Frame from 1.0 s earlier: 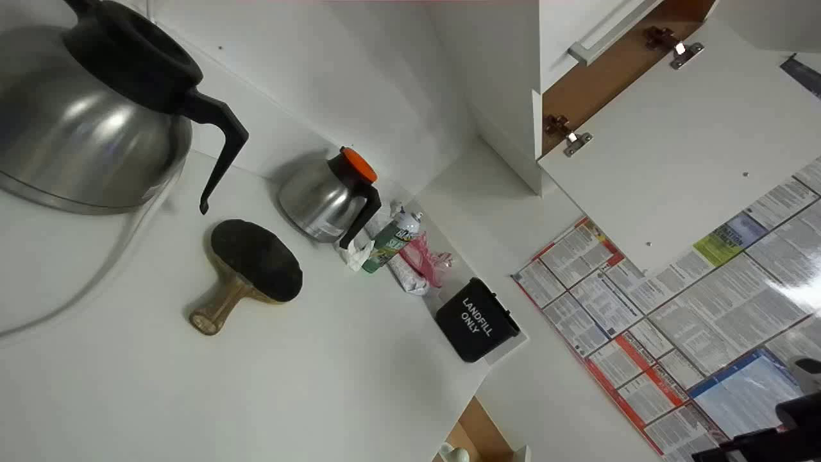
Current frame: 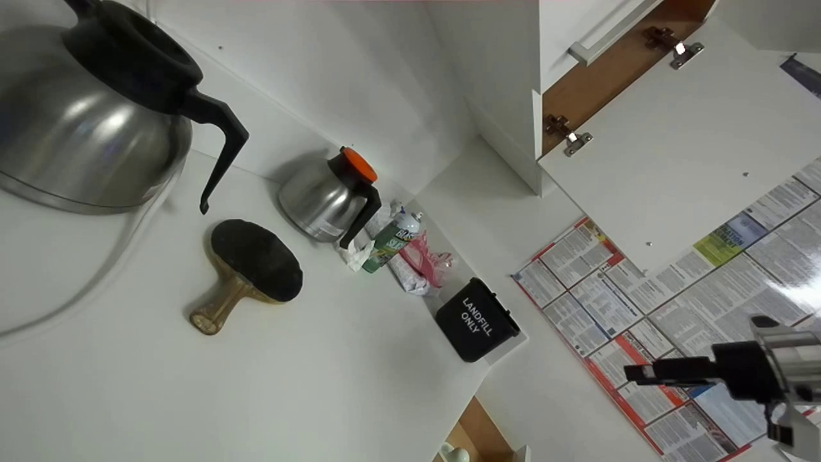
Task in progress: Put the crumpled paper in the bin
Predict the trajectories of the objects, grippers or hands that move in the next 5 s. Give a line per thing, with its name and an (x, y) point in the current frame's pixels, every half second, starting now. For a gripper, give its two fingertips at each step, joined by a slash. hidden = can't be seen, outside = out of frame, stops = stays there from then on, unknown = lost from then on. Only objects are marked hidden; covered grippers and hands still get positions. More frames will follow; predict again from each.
gripper: (635, 376)/(626, 373) (578, 343)/(566, 340) (574, 340)/(563, 337) (529, 302)/(514, 295) (473, 275)/(456, 271) (420, 279)/(400, 277) (413, 274)/(392, 275) (396, 266)/(372, 268) (384, 261)/(359, 262) (371, 252)/(350, 252) (352, 246)/(346, 246)

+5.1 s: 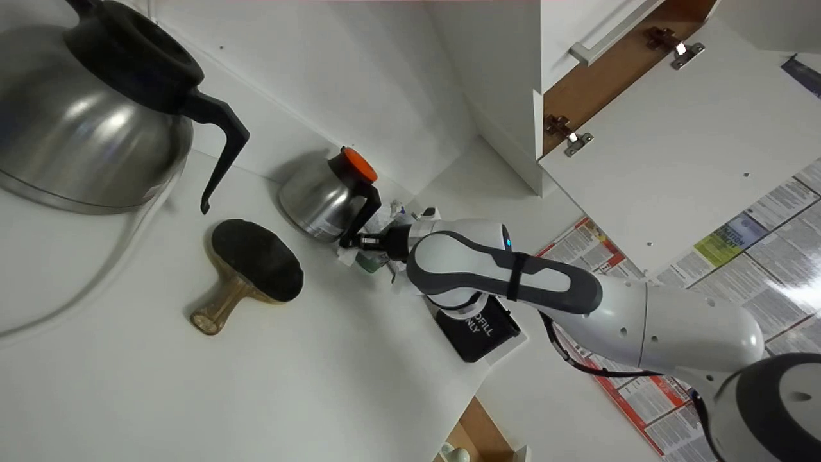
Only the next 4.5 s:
crumpled white paper: (349, 253) (355, 256) (409, 280) (496, 307) (548, 320) (556, 323) (552, 320) (549, 317) hidden hidden
gripper: (347, 243)/(345, 243) (352, 247)/(351, 247) (401, 269)/(400, 269) (490, 298)/(489, 298) (552, 317)/(551, 316) (554, 312)/(553, 312) (562, 312)/(561, 311) (543, 315)/(542, 314) (526, 303)/(525, 302) (515, 296)/(508, 289)

